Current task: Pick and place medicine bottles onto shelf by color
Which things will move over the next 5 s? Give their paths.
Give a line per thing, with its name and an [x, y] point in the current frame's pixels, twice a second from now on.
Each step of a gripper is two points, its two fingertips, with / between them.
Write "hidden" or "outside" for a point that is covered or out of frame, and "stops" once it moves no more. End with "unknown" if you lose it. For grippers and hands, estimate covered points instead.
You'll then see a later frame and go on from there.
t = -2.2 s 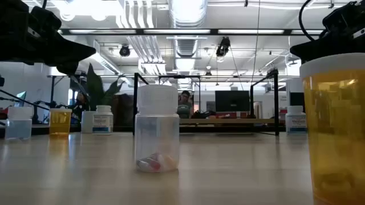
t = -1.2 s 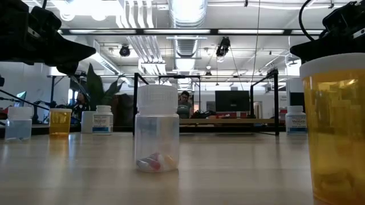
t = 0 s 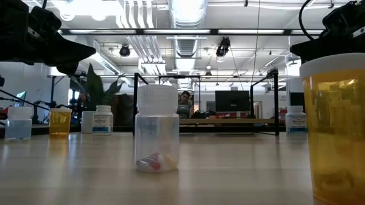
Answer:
small clear bottle with white cap: hidden hidden hidden hidden hidden hidden [190, 99] [204, 106] [204, 110] stops
robot's right gripper: [289, 60]/[289, 60] [283, 57]/[283, 57] [249, 73]/[249, 77] [173, 95]/[176, 97] [157, 115]/[162, 116] [161, 111]/[164, 111] [189, 97]/[193, 97] [201, 107]/[205, 107] [200, 109]/[205, 110] [195, 101]/[204, 102] [189, 68]/[196, 71]

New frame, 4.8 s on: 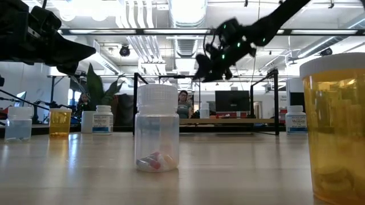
slim amber pill bottle: hidden hidden hidden hidden hidden hidden [176, 87] [177, 94] [178, 102] [179, 110] [179, 110]
robot's right gripper: [193, 77]/[201, 79] [194, 73]/[196, 76] [192, 86]/[191, 93] [175, 108]/[169, 112] [163, 115]/[161, 116] [159, 86]/[161, 86] [174, 83]/[176, 83] [177, 97]/[180, 97] [176, 108]/[179, 107] [176, 108]/[181, 107] [174, 94]/[181, 93]

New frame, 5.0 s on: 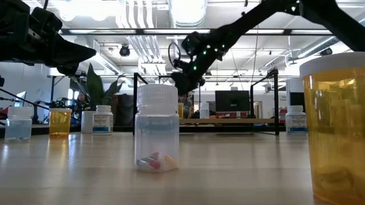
robot's right gripper: [174, 94]/[181, 93] [176, 81]/[180, 81] [207, 53]/[209, 57] [282, 51]/[285, 61] [313, 84]/[315, 82] [308, 87]/[305, 83] [299, 65]/[301, 72] outside outside outside outside

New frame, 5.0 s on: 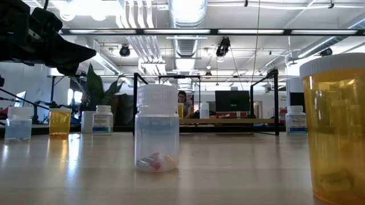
white bottle with blue label: hidden hidden [272, 38] [230, 82] [231, 107] [234, 108] stops
robot's left gripper: [95, 59]/[95, 59] [95, 59]/[95, 59] [95, 59]/[95, 59] [95, 59]/[95, 59] [95, 59]/[95, 59] [95, 59]/[95, 59] [95, 59]/[95, 59] [95, 59]/[95, 59] [95, 59]/[95, 59] [97, 37]/[97, 37] [110, 38]/[110, 38]
robot's right gripper: outside outside [257, 32]/[253, 34] [234, 82]/[234, 83] [231, 103]/[230, 104] [237, 106]/[234, 107] [234, 97]/[230, 97] [219, 47]/[218, 53] [215, 26]/[211, 33] [207, 61]/[203, 65] [206, 70]/[203, 71]

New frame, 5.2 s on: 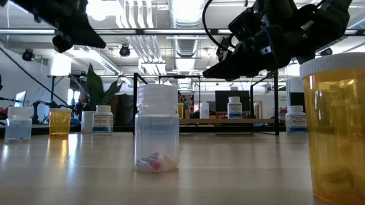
wide amber pill bottle: [60, 122] [60, 122] [60, 122] [60, 122] [79, 101] [131, 63] hidden hidden hidden hidden hidden
robot's left gripper: [104, 44]/[104, 44] [77, 67]/[87, 64] [51, 99]/[68, 104] [54, 112]/[67, 120] [65, 106]/[73, 108] [141, 67]/[146, 55] [174, 84]/[179, 82] [155, 101]/[161, 103] [159, 102]/[165, 104] [157, 96]/[165, 99] [174, 46]/[182, 45]
robot's right gripper: [207, 74]/[205, 75] [211, 80]/[208, 80] [222, 89]/[220, 89] [227, 87]/[224, 88] [231, 88]/[227, 89] [258, 62]/[254, 63] [269, 58]/[264, 60] [265, 55]/[261, 57] [265, 55]/[261, 58] [260, 58]/[257, 61] [259, 66]/[257, 68]

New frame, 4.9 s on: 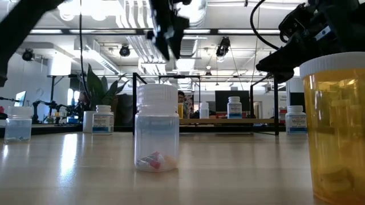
slim amber pill bottle: hidden hidden hidden hidden hidden hidden [266, 76] [214, 91] [180, 106] [177, 109] [177, 109]
robot's left gripper: [168, 57]/[176, 56] [188, 30]/[199, 16] [189, 35]/[199, 8] [195, 46]/[207, 20] [195, 46]/[207, 21] [194, 48]/[206, 24] [170, 68]/[183, 59] [131, 72]/[144, 68] [124, 74]/[138, 73] stops
robot's right gripper: [259, 65]/[257, 67] [277, 56]/[274, 59] [320, 20]/[311, 24] [363, 81]/[353, 84] outside/[346, 125] [348, 117]/[337, 116] [260, 76]/[257, 75] [189, 80]/[190, 80] [178, 107]/[180, 107] stops

